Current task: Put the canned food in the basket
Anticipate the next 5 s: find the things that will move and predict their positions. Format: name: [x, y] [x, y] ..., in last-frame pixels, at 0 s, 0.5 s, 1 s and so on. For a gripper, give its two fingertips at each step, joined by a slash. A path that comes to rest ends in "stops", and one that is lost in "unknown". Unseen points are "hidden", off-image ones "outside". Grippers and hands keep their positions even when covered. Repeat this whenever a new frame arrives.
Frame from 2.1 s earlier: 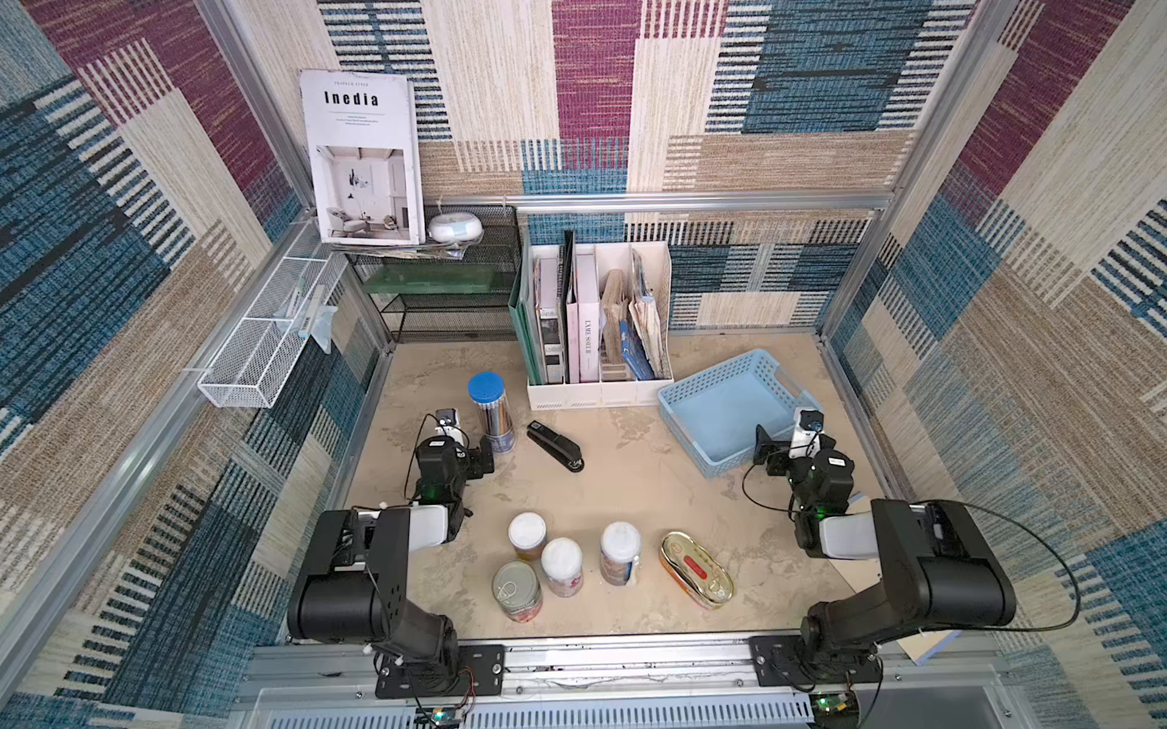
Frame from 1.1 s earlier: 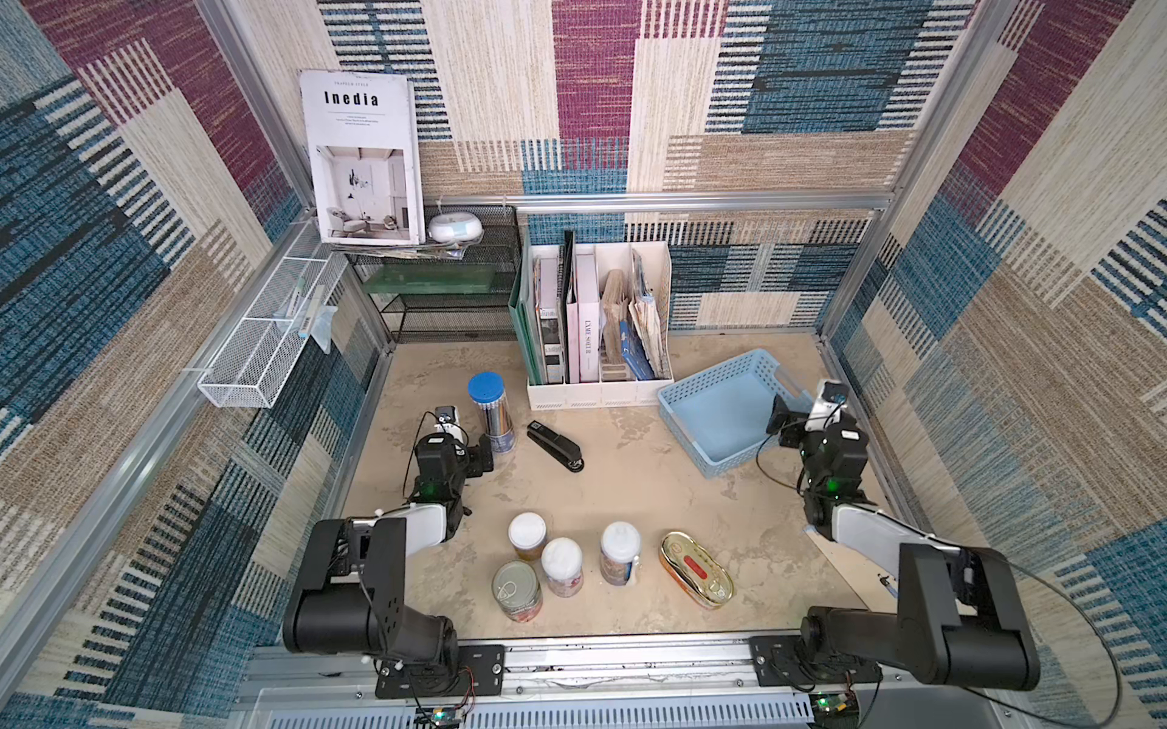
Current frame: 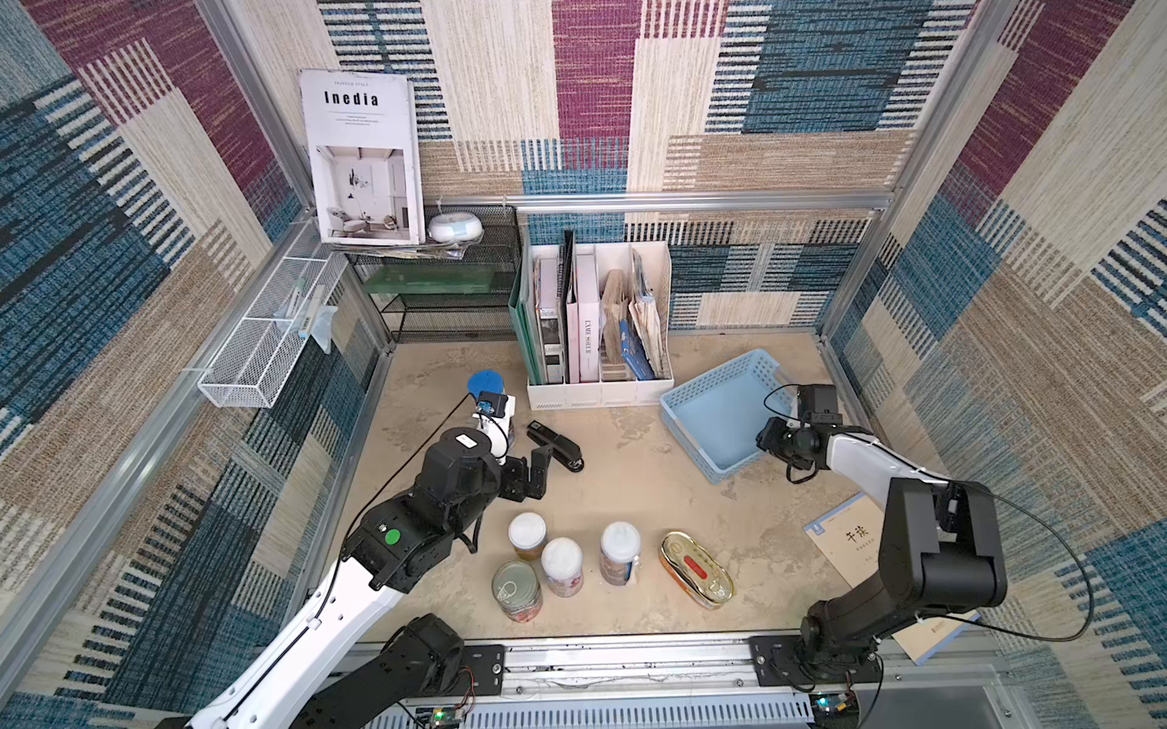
light blue plastic basket: [733, 416] [722, 443] [710, 453] [698, 463] stops
white-lidded can with blue and yellow label: [620, 552] [620, 552] [620, 552] [620, 552] [620, 552] [620, 552] [620, 552] [615, 552] [616, 512] [652, 430] [697, 416]
robot's left gripper: [497, 436]/[551, 448] [528, 443]/[578, 462] [556, 453]/[602, 477] [563, 458]/[608, 483] [541, 471]/[588, 497] [525, 467]/[574, 489] [519, 466]/[570, 486] stops
robot's right gripper: [759, 438]/[780, 449] [768, 443]/[771, 444] [750, 453]/[753, 453] [729, 449]/[752, 451] [679, 466]/[715, 451] [614, 548]/[650, 514] [601, 563]/[640, 528] [604, 549]/[628, 528] [595, 518]/[624, 492] [646, 421]/[680, 405] [687, 408]/[719, 400]

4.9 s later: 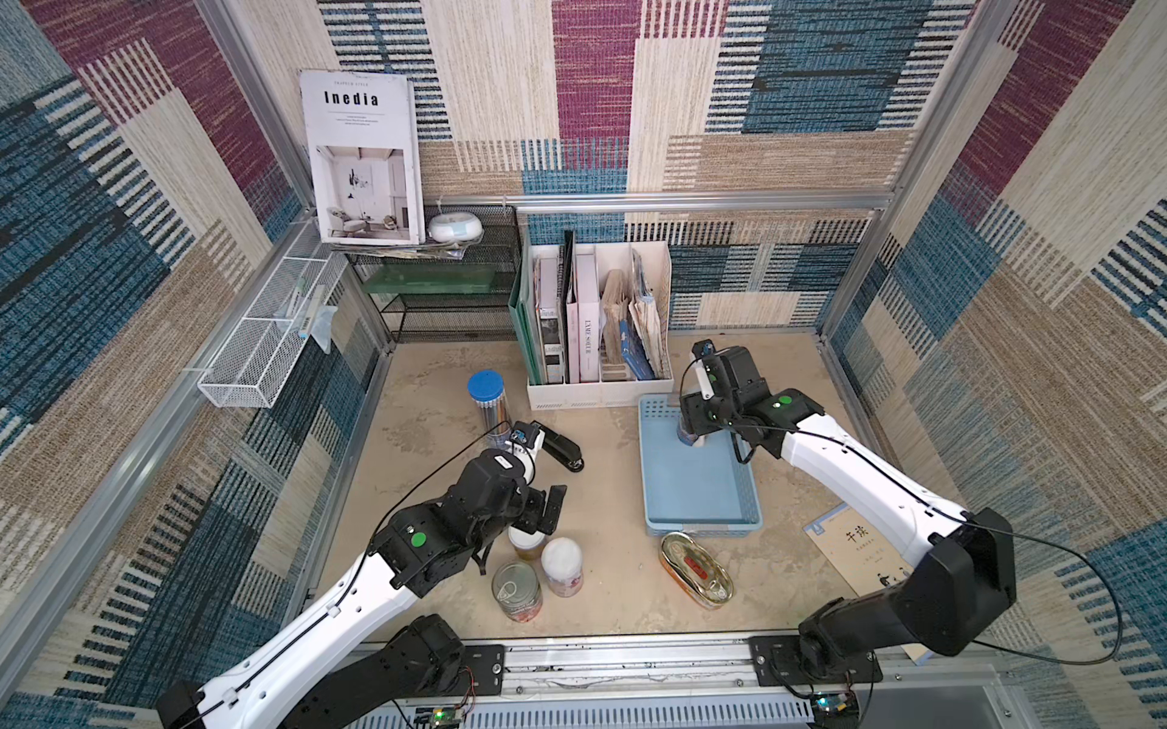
white-lidded pink can: [563, 567] [563, 567] [563, 567] [563, 567] [563, 567] [563, 567] [563, 567] [596, 532] [691, 448] [669, 434] [659, 425]
robot's left gripper: [513, 469]/[564, 489] [517, 472]/[567, 492] [528, 487]/[576, 507] [528, 537]/[577, 557] [530, 547]/[580, 569] [541, 552]/[591, 573] [552, 556]/[581, 570] [575, 520]/[609, 539] [671, 430]/[702, 452] [652, 414]/[681, 431] [649, 415]/[676, 431]
robot's right gripper: [684, 408]/[716, 399] [694, 405]/[725, 398] [699, 408]/[730, 402] [694, 403]/[739, 395] [695, 393]/[742, 386] [695, 402]/[741, 394] [697, 410]/[743, 401] [707, 412]/[755, 404] [717, 423]/[767, 420] [727, 433]/[778, 431] [721, 453]/[769, 452]

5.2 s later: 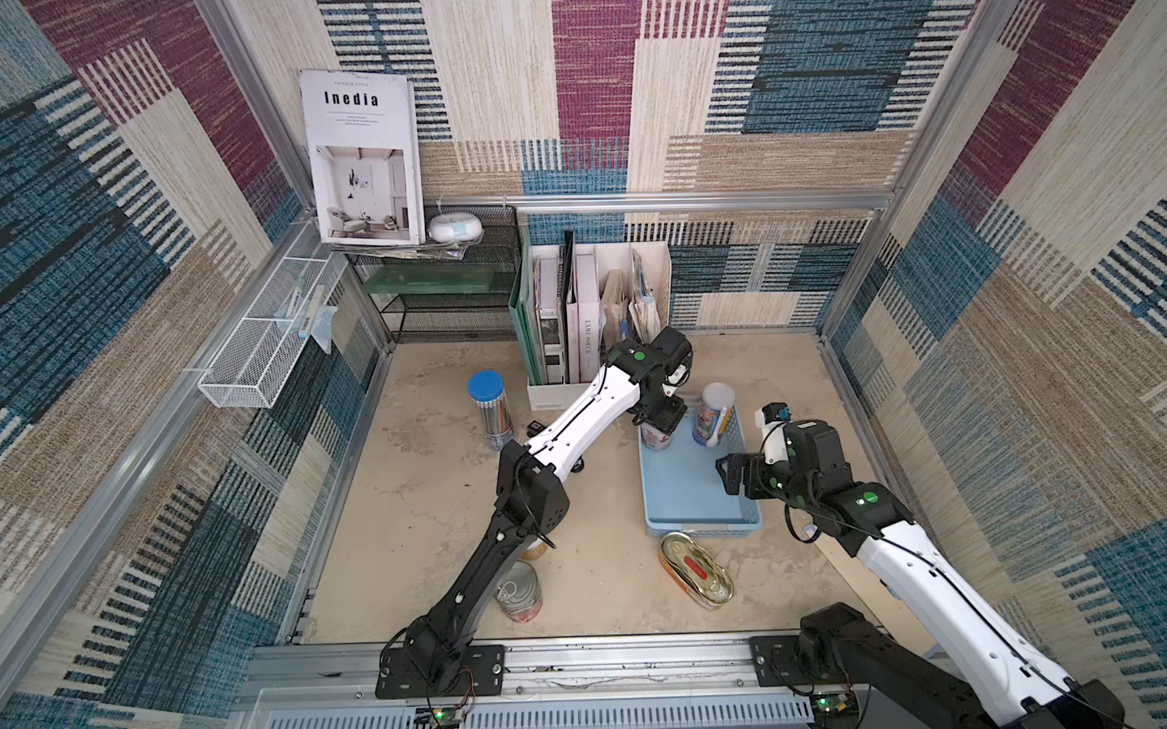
oval gold tin: [695, 569] [695, 569] [695, 569] [695, 569] [694, 569] [692, 572] [689, 574] [685, 576] [666, 569] [652, 530] [696, 469]
robot's left gripper: [647, 412]/[674, 427] [640, 406]/[679, 426] [613, 412]/[659, 437] [521, 506]/[573, 523] [516, 515]/[568, 531] [513, 518]/[565, 533] stops
robot's right gripper: [717, 464]/[763, 463] [703, 480]/[747, 475] [669, 515]/[710, 496] [661, 552]/[707, 534] [675, 578]/[723, 562] [673, 579]/[721, 562] [665, 586]/[710, 570] [670, 578]/[702, 568] [648, 586]/[680, 573] [635, 520]/[670, 512] [683, 468]/[716, 465]

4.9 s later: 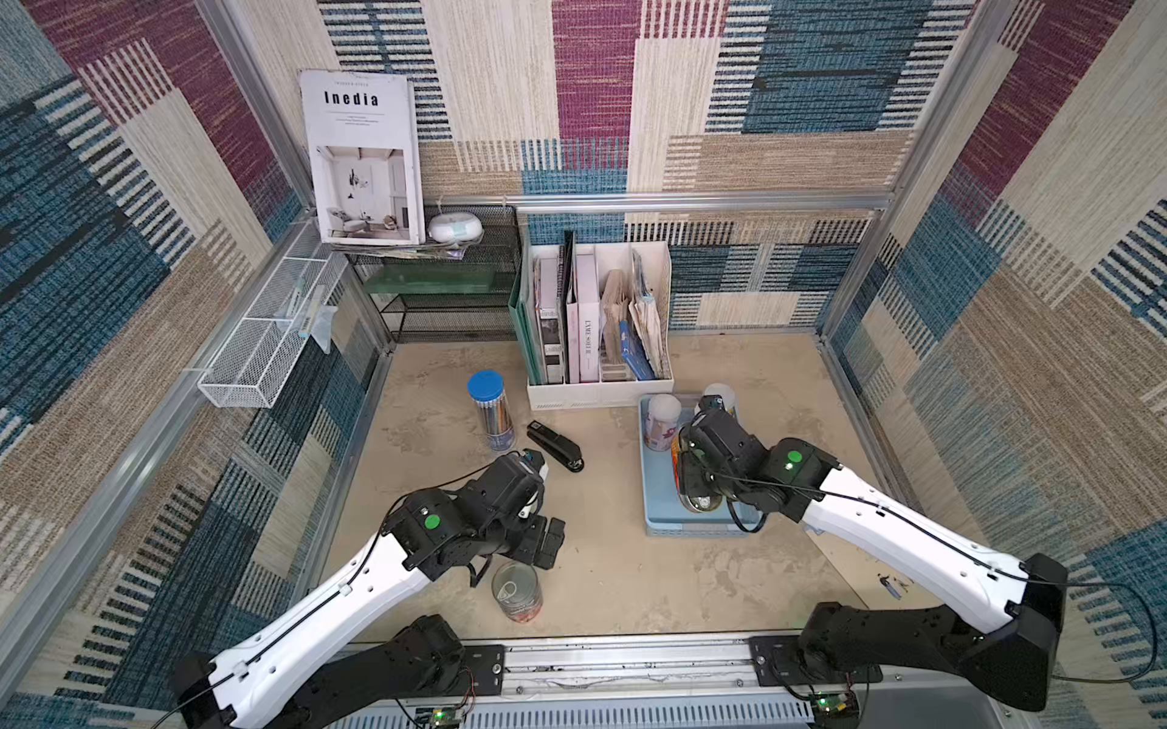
small white-lidded orange can: hidden hidden hidden hidden hidden hidden hidden [528, 535] [540, 526] [577, 485] [653, 469]
robot's left gripper: [510, 523]/[562, 540] [511, 523]/[562, 540] [507, 523]/[559, 539] [501, 525]/[553, 539] [498, 539]/[551, 551] [503, 537]/[556, 548] [505, 533]/[556, 542] [510, 535]/[554, 541] [520, 528]/[554, 532] [558, 482]/[594, 493] [641, 455]/[673, 475]
robot's right gripper: [679, 469]/[713, 466] [681, 469]/[712, 466] [678, 471]/[707, 469] [677, 474]/[706, 473] [671, 475]/[716, 474] [674, 465]/[719, 464] [676, 462]/[722, 457] [679, 469]/[726, 462] [698, 467]/[747, 463] [741, 454]/[788, 460] [752, 466]/[791, 476]

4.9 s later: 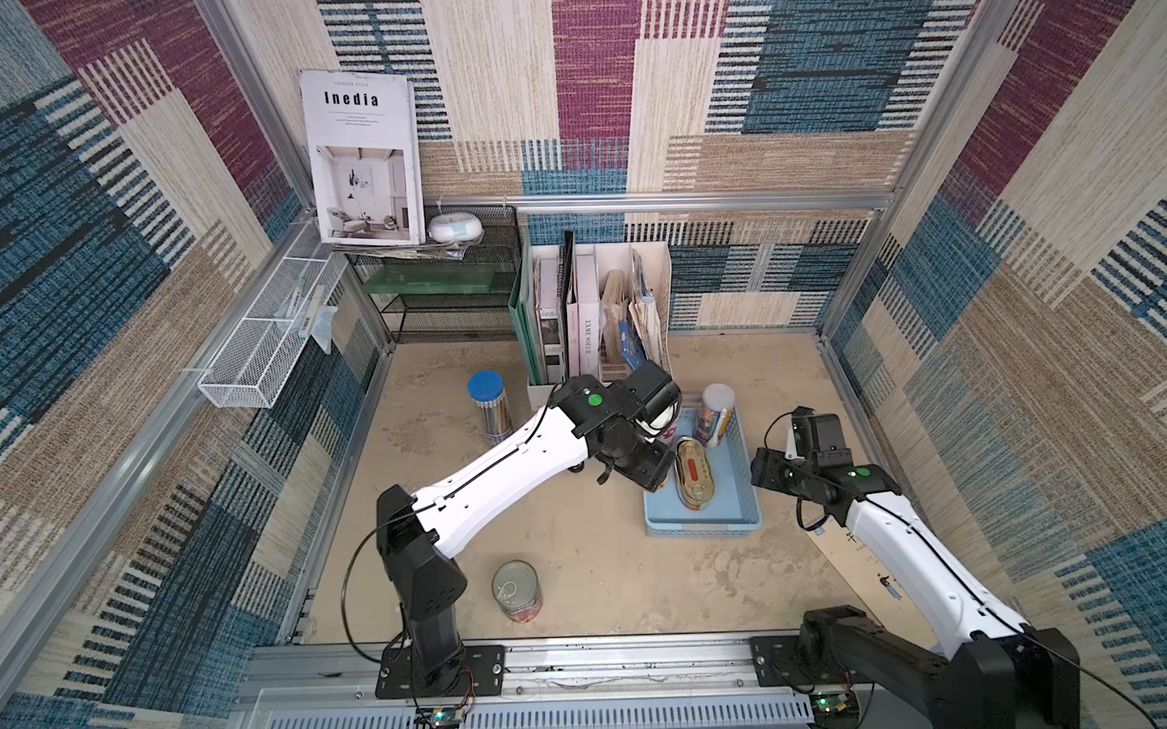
small white-lidded orange can: [647, 467] [677, 477] [666, 496] [664, 500] stops
robot's left gripper: [629, 459]/[662, 478] [660, 466]/[689, 488] [652, 488]/[679, 511] [650, 496]/[676, 519] [646, 485]/[683, 514] [601, 464]/[648, 495] [506, 443]/[558, 445] [495, 456]/[546, 455] [488, 461]/[538, 459] [483, 465]/[533, 462] [480, 469]/[530, 466]
robot's right gripper: [752, 466]/[792, 475] [749, 468]/[787, 477] [746, 466]/[785, 475] [743, 465]/[785, 474] [738, 464]/[781, 471] [720, 459]/[760, 460] [620, 555]/[650, 519] [542, 608]/[568, 553] [515, 626]/[537, 569] [506, 610]/[529, 556] [507, 602]/[522, 563]

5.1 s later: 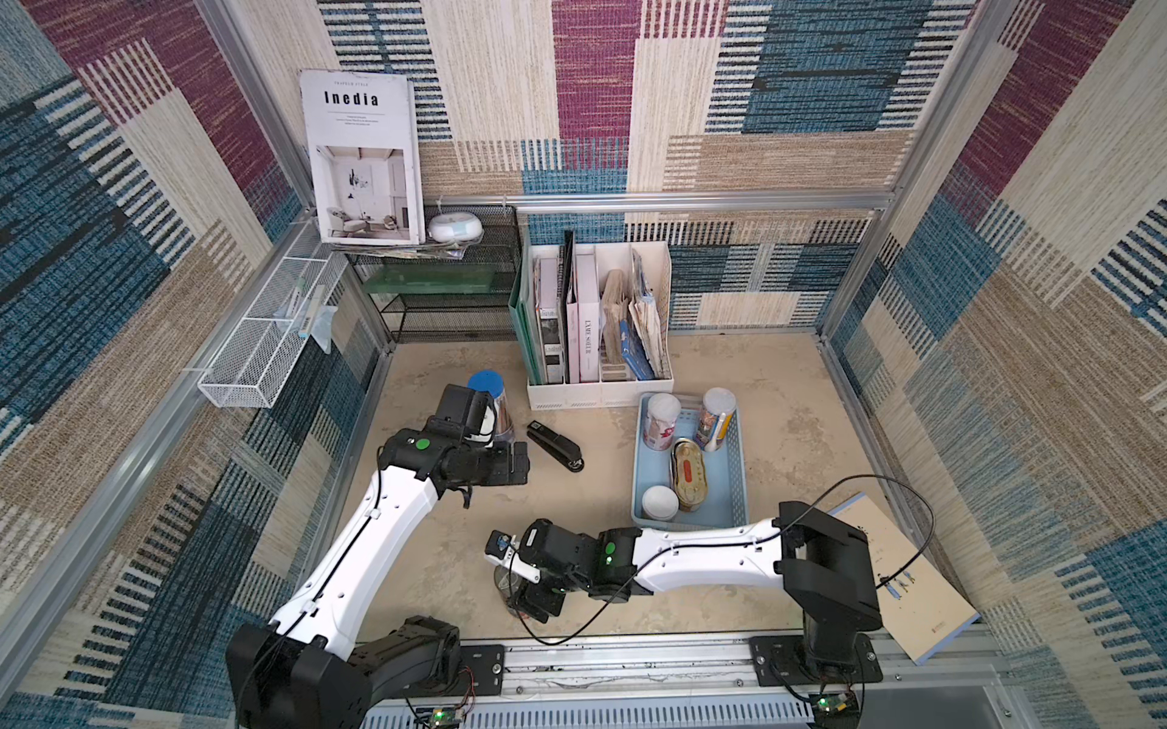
round metal can with green and red label: [520, 587] [547, 572] [601, 532] [695, 482] [726, 487] [722, 492] [722, 495] stops
robot's left gripper: [478, 470]/[528, 467] [481, 470]/[530, 466] [486, 472]/[534, 468] [488, 477]/[535, 474] [491, 481]/[538, 478] [493, 482]/[540, 478] stops
robot's right gripper: [510, 603]/[526, 562] [537, 589]/[557, 548] [584, 543]/[614, 509] [679, 486]/[719, 471] [707, 484]/[747, 475] [705, 493]/[743, 485] [709, 490]/[748, 486] [707, 499]/[746, 496] stops

